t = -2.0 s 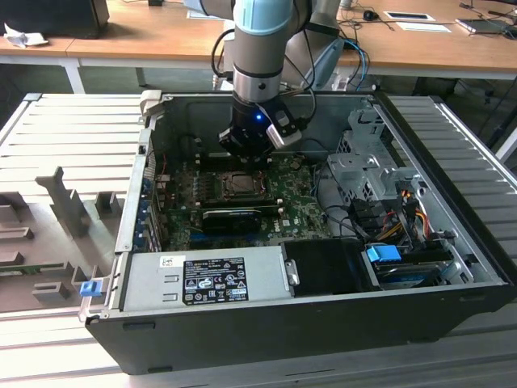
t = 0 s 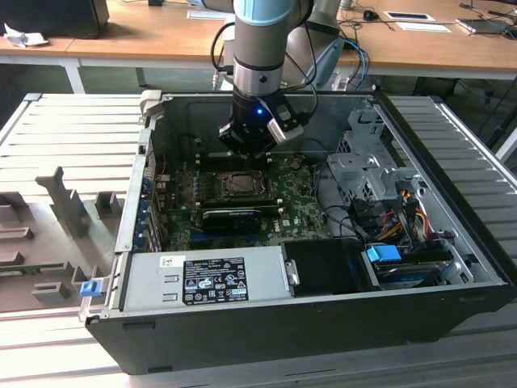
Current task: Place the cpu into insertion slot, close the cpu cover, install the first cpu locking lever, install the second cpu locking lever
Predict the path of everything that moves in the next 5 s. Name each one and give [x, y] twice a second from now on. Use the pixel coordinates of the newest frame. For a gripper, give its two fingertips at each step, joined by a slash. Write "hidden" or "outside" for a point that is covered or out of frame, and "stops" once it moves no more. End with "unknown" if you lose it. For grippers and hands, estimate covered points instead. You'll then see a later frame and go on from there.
gripper: [253, 168]/[253, 168] [253, 169]/[253, 169] [253, 164]/[253, 164] [254, 163]/[253, 163] [254, 167]/[254, 167] [255, 168]/[254, 168] [255, 166]/[255, 166] [256, 174]/[256, 174] [255, 178]/[255, 178] [255, 181]/[255, 181] [256, 185]/[255, 185]

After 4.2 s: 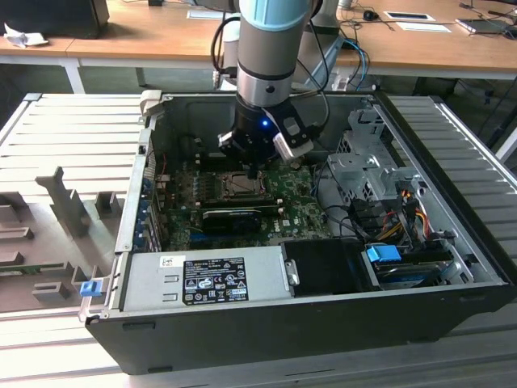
gripper: [255, 178]/[255, 178] [255, 183]/[255, 183] [255, 187]/[255, 187] [246, 190]/[246, 190] [241, 194]/[240, 194] [234, 197]/[233, 197] [230, 201]/[229, 201] [226, 201]/[226, 201] [226, 202]/[225, 202] [225, 202]/[225, 202] [222, 200]/[222, 200]

